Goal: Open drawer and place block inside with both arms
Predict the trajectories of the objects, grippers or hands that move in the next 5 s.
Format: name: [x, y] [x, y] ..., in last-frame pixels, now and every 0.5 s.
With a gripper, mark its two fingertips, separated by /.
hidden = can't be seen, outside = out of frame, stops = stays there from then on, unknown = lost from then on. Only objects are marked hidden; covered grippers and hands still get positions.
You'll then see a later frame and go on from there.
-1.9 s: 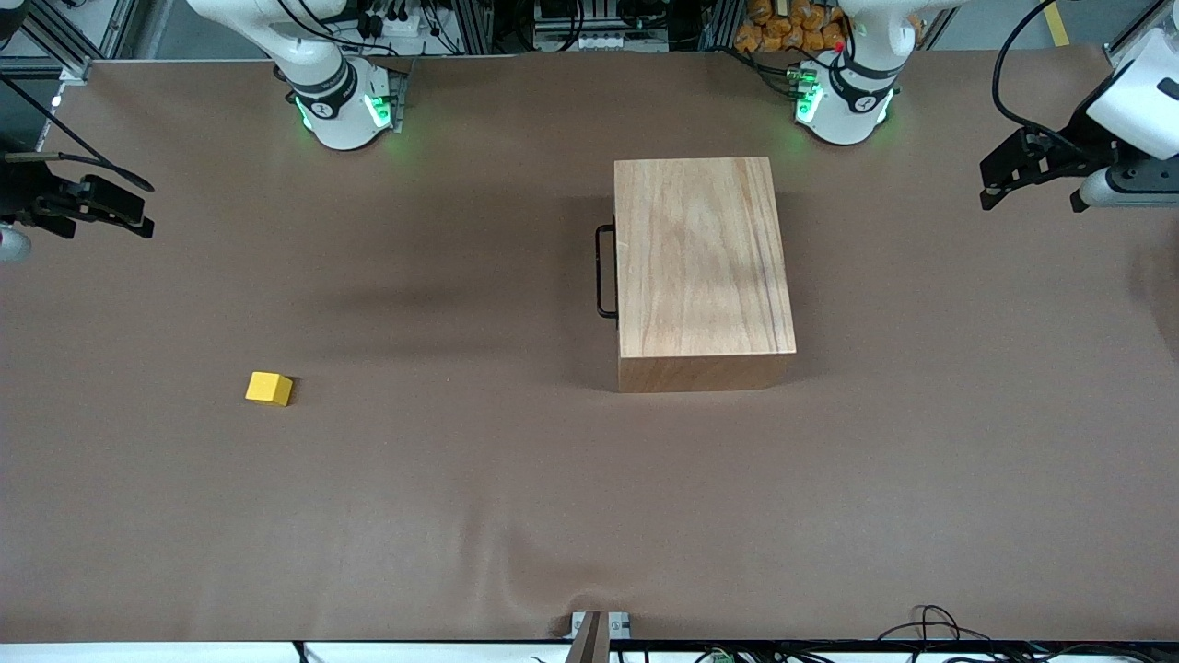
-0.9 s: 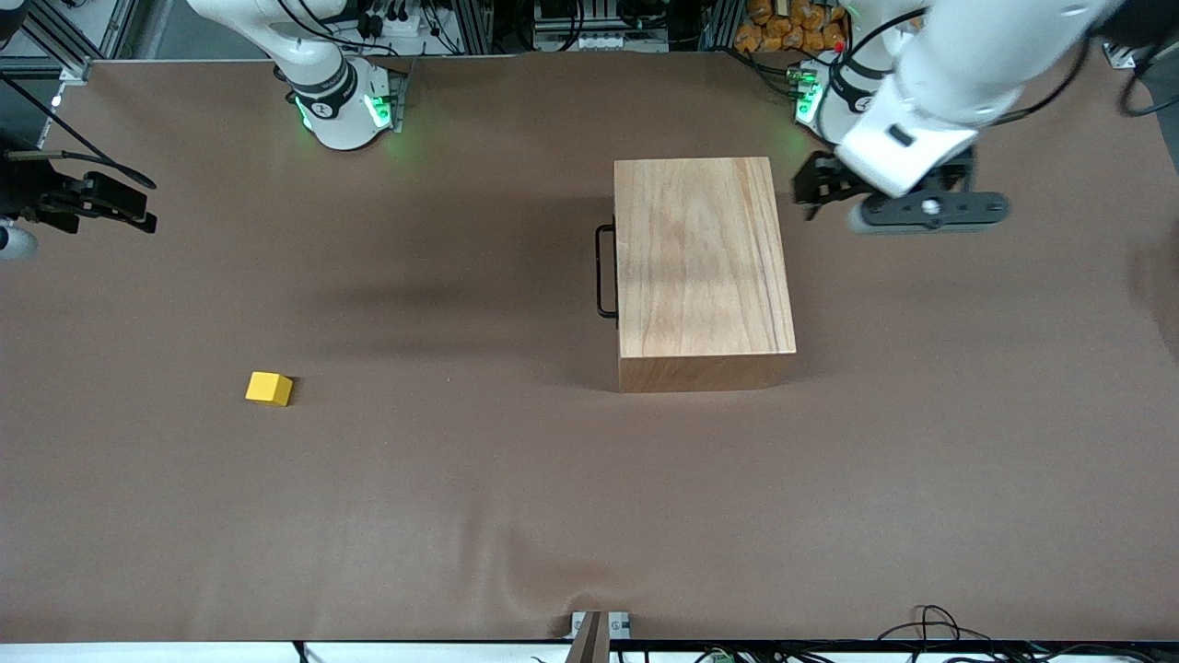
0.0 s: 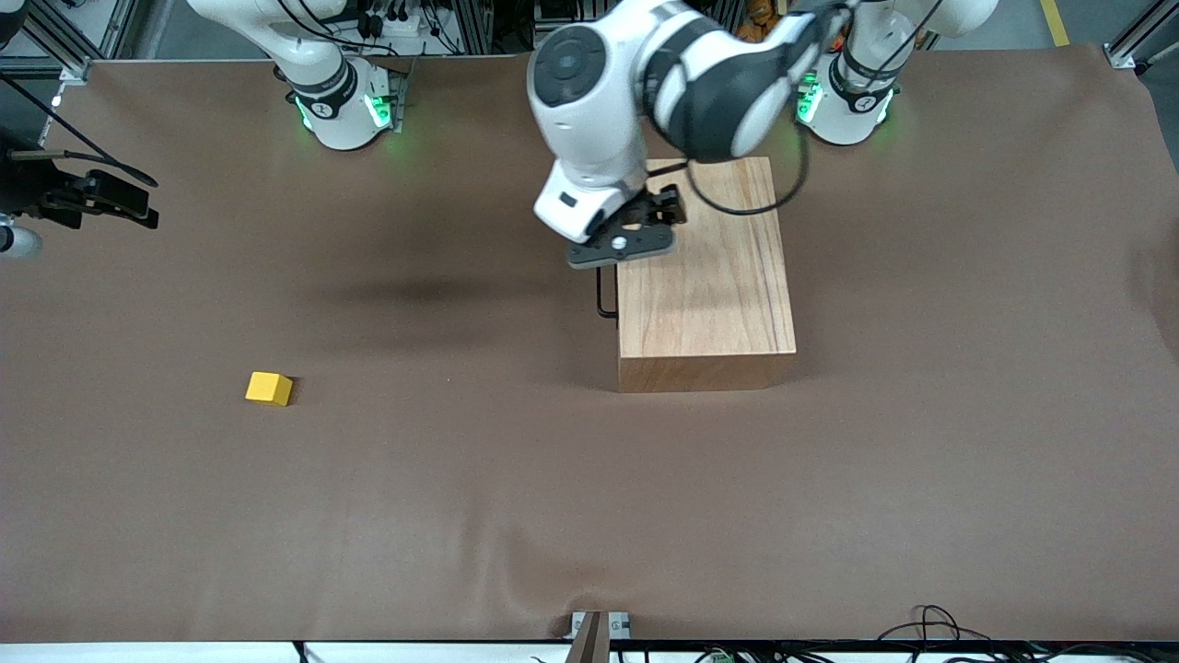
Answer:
wooden drawer with black handle: [691, 274] [691, 274] [691, 274] [691, 274] [691, 274] [691, 274] [689, 274] [681, 274] [667, 274] [652, 274] [639, 274]
robot's left gripper: [599, 243]/[660, 231] [565, 255]/[619, 242] [552, 261]/[605, 251] [548, 261]/[598, 253] [552, 265]/[600, 257] [555, 267]/[602, 259] [551, 273]/[598, 266] [540, 275]/[587, 270] [526, 273]/[574, 270] [508, 273]/[556, 273] [496, 272]/[545, 274]
robot's right gripper: [83, 221]/[154, 221] [83, 223]/[154, 222] [85, 224]/[155, 224] [86, 225]/[156, 225] [85, 226]/[155, 226] [77, 228]/[149, 228] [76, 229]/[148, 228] [76, 229]/[148, 228] [60, 240]/[130, 243] [107, 295]/[168, 298] [68, 282]/[137, 285]

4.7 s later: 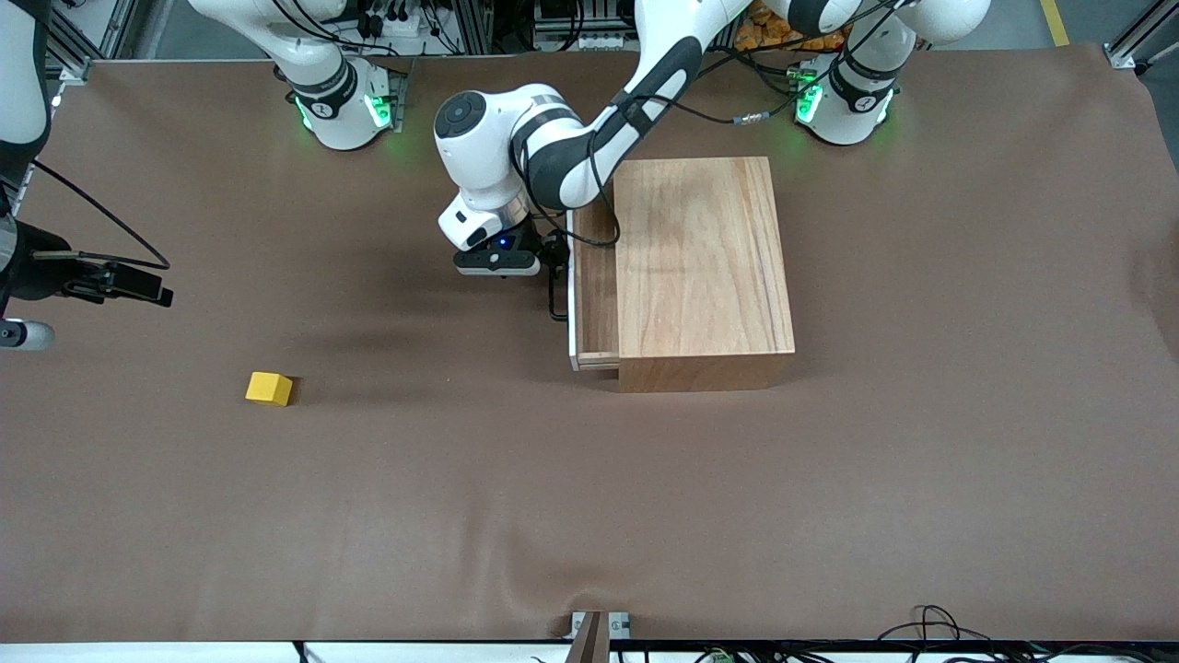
wooden drawer with black handle: [647, 274] [635, 274] [620, 275] [605, 276] stops
robot's left gripper: [504, 273]/[553, 273] [492, 272]/[541, 274] [473, 270]/[524, 275] [457, 268]/[508, 275] [460, 243]/[514, 247] [513, 229]/[580, 228] [717, 265]/[793, 246] [902, 241]/[980, 221] [1017, 226]/[1099, 214] [995, 203]/[1074, 194] [981, 183]/[1060, 179]
robot's right gripper: [106, 296]/[168, 299] [60, 273]/[130, 276] [63, 275]/[133, 278] [61, 274]/[131, 278] [60, 277]/[130, 280] [124, 329]/[188, 331] [180, 367]/[235, 370] [225, 394]/[275, 396] [240, 393]/[288, 392] [255, 392]/[299, 395] [275, 389]/[301, 391]

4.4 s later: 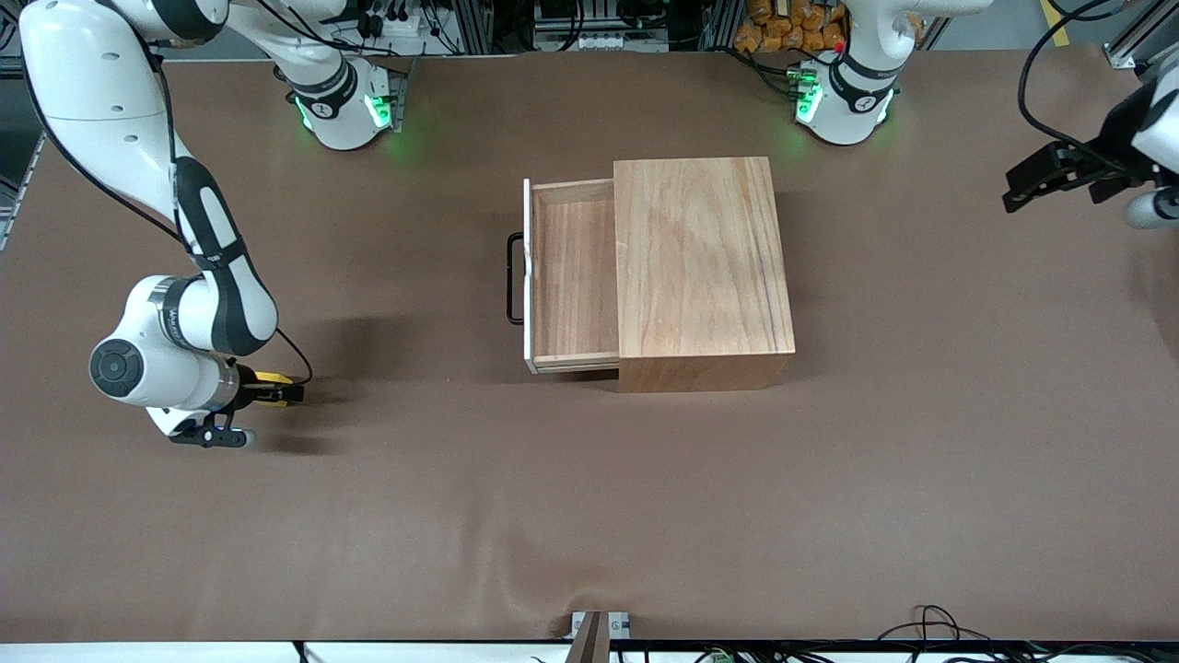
yellow block: [271, 389] [273, 381] [275, 373] [302, 359] [403, 327] [504, 295] [554, 291] [564, 289] [572, 288] stops
robot's left gripper: [1009, 205]/[1089, 195] [981, 186]/[1059, 181] [978, 186]/[1057, 184] [980, 189]/[1058, 186] [980, 192]/[1058, 189] [985, 199]/[1064, 196] [990, 219]/[1069, 215] [984, 221]/[1062, 217] [987, 221]/[1066, 217] stops
robot's right gripper: [251, 392]/[297, 395] [273, 390]/[300, 392] [269, 382]/[296, 383] [279, 367]/[310, 363] [365, 338]/[397, 330] [489, 294]/[521, 288] [537, 288]/[569, 284] [561, 280]/[592, 276] [551, 281]/[597, 276] [539, 286]/[593, 282] [475, 300]/[532, 302]

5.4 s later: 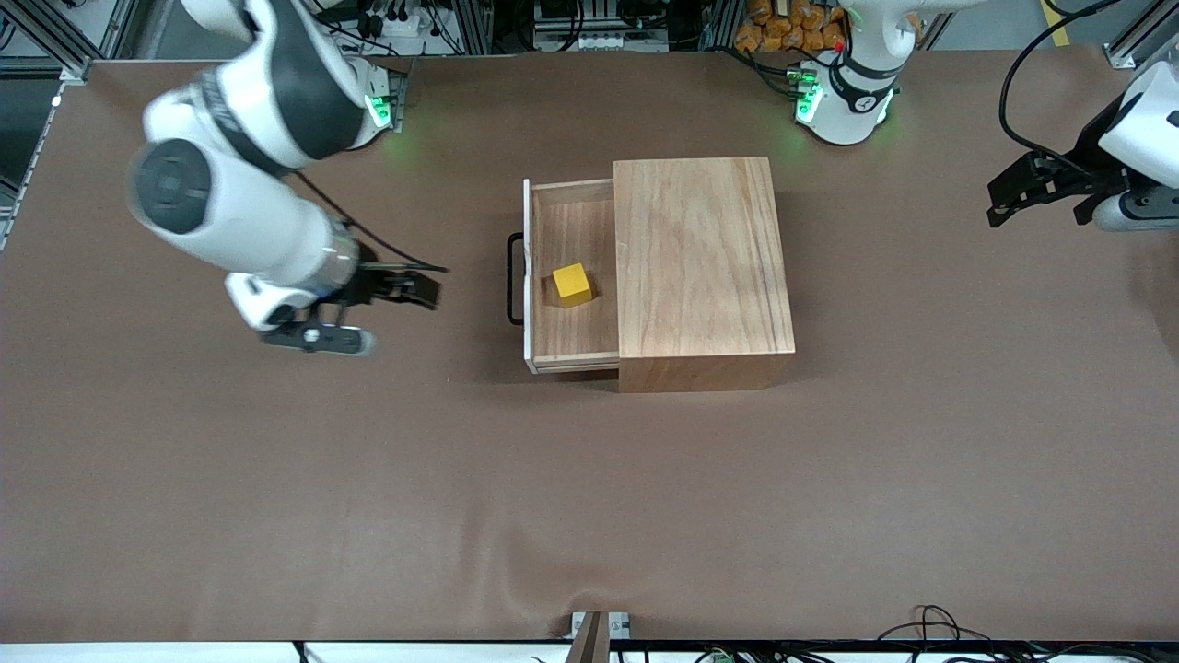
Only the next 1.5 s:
robot's right gripper: [371, 297]/[431, 302] [176, 282]/[244, 283] [53, 236]/[128, 236] [29, 224]/[104, 226]

